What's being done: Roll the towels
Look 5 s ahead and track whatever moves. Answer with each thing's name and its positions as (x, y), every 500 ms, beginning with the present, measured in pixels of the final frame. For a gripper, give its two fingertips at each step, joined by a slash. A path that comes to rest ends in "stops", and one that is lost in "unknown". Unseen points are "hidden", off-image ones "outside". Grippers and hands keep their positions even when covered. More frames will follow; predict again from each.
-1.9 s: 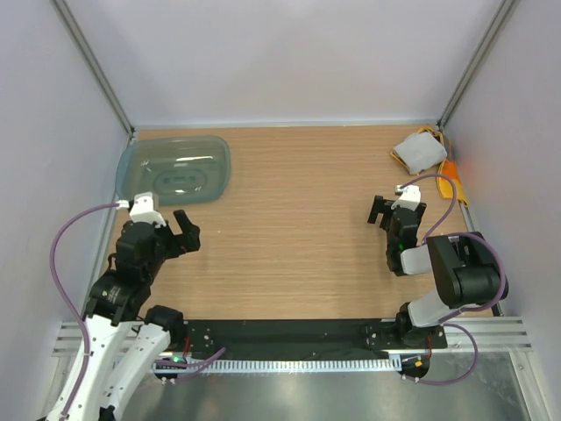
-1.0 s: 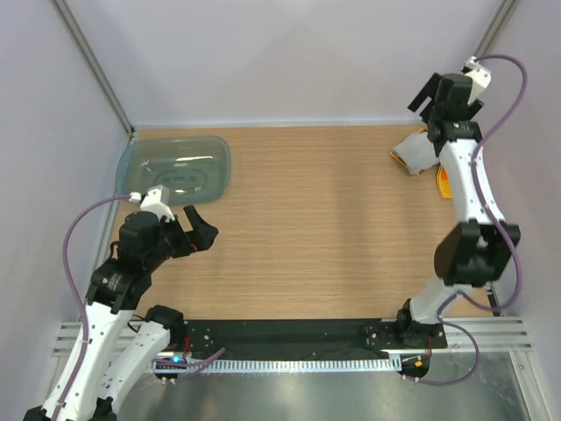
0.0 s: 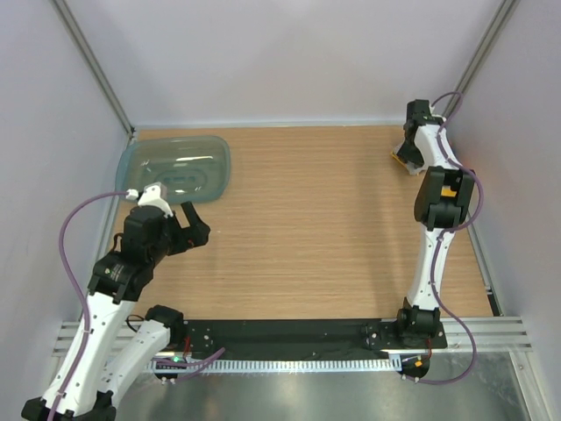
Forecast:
grey panda towel: (419, 152) (416, 153) (298, 195) (253, 225) (252, 225) (256, 228) (285, 251) stops
robot's left gripper: (179, 235)/(209, 227) (176, 235)/(207, 227) (173, 235)/(203, 228) (174, 236)/(205, 228) (170, 236)/(201, 227) (169, 236)/(200, 227) (169, 236)/(200, 227) (198, 236)/(226, 233) (284, 245)/(312, 254) (308, 261)/(331, 270) (309, 270)/(321, 275)
robot's right gripper: (406, 162)/(416, 167) (405, 164)/(405, 164) (344, 162)/(376, 168) (302, 232)/(317, 231) (271, 247)/(280, 246) (272, 240)/(272, 240) (258, 207)/(283, 204) (316, 225)/(345, 227) (361, 218)/(390, 230) (376, 218)/(405, 231) (377, 220)/(405, 233)

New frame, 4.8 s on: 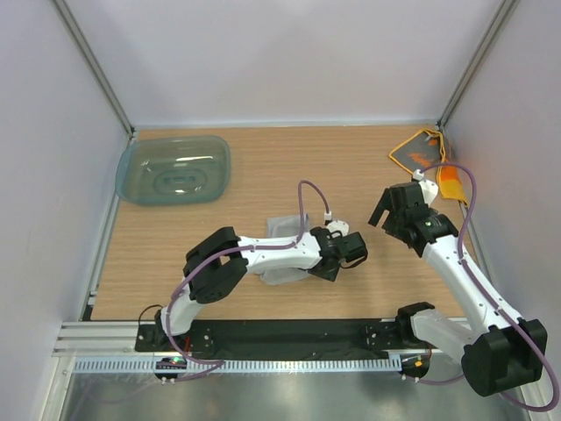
grey panda towel: (287, 251) (284, 249) (282, 247) (280, 245) (261, 252) (253, 254) (252, 254) (258, 243) (278, 251) (288, 254) (289, 246)
robot's left gripper: (308, 268)/(324, 274) (313, 272)/(315, 272) (300, 240)/(300, 240) (254, 214)/(254, 214) (226, 216)/(227, 216) (223, 218)/(223, 218) (218, 220)/(218, 220) (214, 217)/(214, 217) (214, 231)/(214, 231) (218, 230)/(218, 230) (220, 221)/(220, 221)
robot's right gripper: (377, 219)/(406, 233) (375, 221)/(404, 233) (355, 223)/(381, 233) (314, 222)/(337, 224) (304, 240)/(321, 239) (293, 239)/(306, 239) (291, 241)/(292, 241) (298, 227)/(298, 227) (341, 217)/(341, 217) (350, 217)/(350, 217) (333, 200)/(357, 202)

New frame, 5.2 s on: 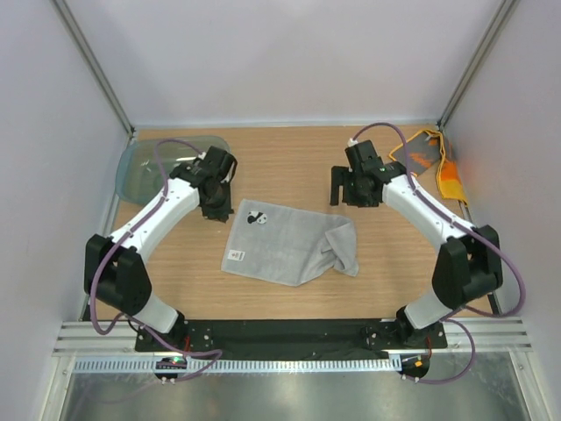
robot's left gripper: (226, 220)/(226, 220) (231, 226)/(241, 225) (230, 235)/(239, 234) (229, 240)/(238, 238) (229, 240)/(237, 239) (228, 240)/(231, 240) (212, 249)/(215, 248) (196, 254)/(216, 247) (203, 274)/(222, 264) (206, 287)/(222, 278) (207, 287)/(220, 280)
robot's right gripper: (332, 204)/(358, 205) (323, 233)/(340, 230) (331, 236)/(332, 236) (327, 236)/(340, 234) (334, 245)/(340, 243) (351, 234)/(351, 234) (365, 206)/(375, 207) (366, 211)/(390, 214) (357, 239)/(359, 240) (356, 247)/(356, 247) (359, 247)/(359, 247)

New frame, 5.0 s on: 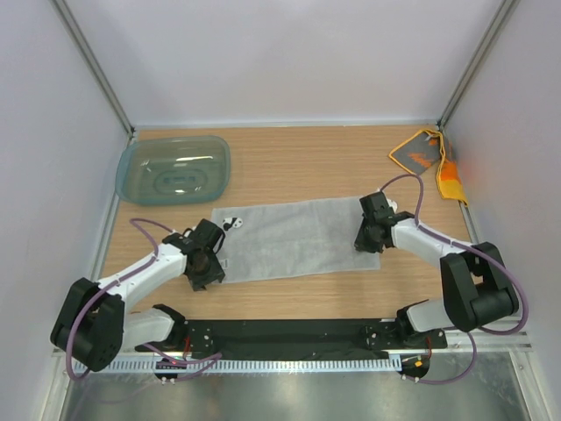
grey panda towel: (295, 239) (297, 242) (298, 243) (297, 243) (297, 243) (297, 243) (296, 243) (295, 248) (293, 256) (292, 258) (291, 253)
robot's left gripper: (207, 287)/(219, 280) (214, 279)/(216, 278) (216, 275)/(216, 275) (216, 276)/(216, 276) (218, 275)/(218, 275) (219, 275)/(219, 274) (218, 270)/(218, 270) (215, 273)/(215, 273) (206, 276)/(206, 276) (207, 267)/(207, 267) (206, 247)/(206, 247)
robot's right gripper: (360, 248)/(360, 248) (359, 257)/(361, 258) (364, 245)/(386, 256) (375, 271)/(392, 283) (377, 278)/(384, 283) (377, 276)/(377, 277) (376, 259)/(376, 259) (378, 261)/(379, 261) (384, 269)/(384, 269) (375, 260)/(376, 260) (368, 241)/(369, 242)

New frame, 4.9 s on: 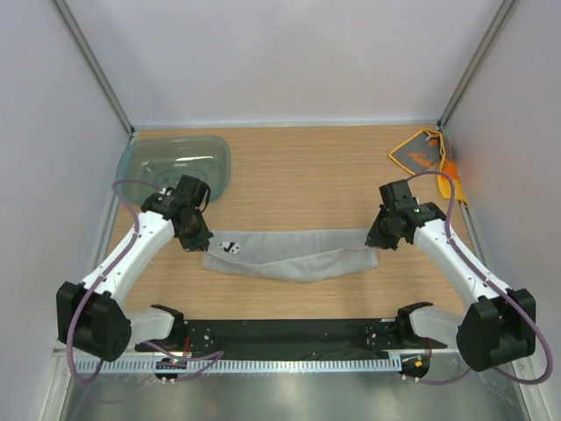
robot's left gripper: (206, 249)/(206, 249) (208, 237)/(209, 237) (206, 235)/(206, 235) (207, 231)/(207, 231) (194, 230)/(211, 225) (196, 228)/(218, 221) (232, 258)/(252, 255) (229, 257)/(243, 254) (220, 264)/(233, 261) (218, 265)/(231, 262) (216, 265)/(228, 262)
robot's right gripper: (369, 243)/(369, 243) (366, 234)/(366, 234) (368, 230)/(369, 231) (367, 230)/(367, 230) (355, 217)/(376, 226) (364, 206)/(389, 216) (329, 237)/(335, 238) (299, 246)/(299, 246) (285, 251)/(285, 251) (291, 263)/(291, 263) (286, 259)/(286, 259)

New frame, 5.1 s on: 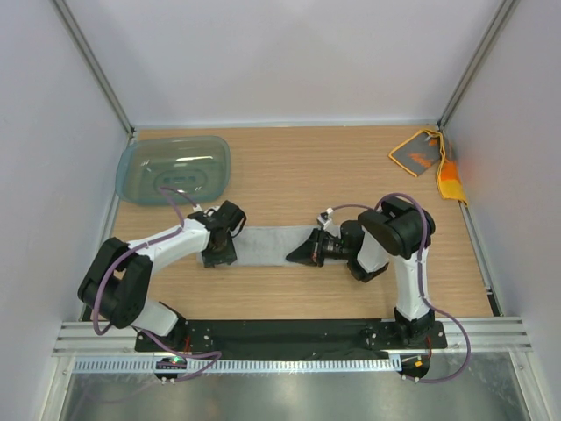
grey panda towel: (284, 246) (283, 246) (283, 246) (283, 245) (283, 245) (286, 244) (292, 246) (280, 246) (273, 243) (261, 246) (251, 249)
robot's left gripper: (215, 266)/(228, 262) (214, 257)/(227, 254) (206, 227)/(225, 225) (191, 241)/(212, 240) stops
robot's right gripper: (287, 259)/(287, 259) (284, 237)/(289, 240) (347, 228)/(362, 238) (363, 260)/(376, 272) (363, 251)/(370, 259) (368, 256)/(368, 256) (376, 239)/(376, 239) (338, 220)/(338, 220) (280, 219)/(280, 219) (243, 229)/(243, 229) (224, 238)/(224, 238)

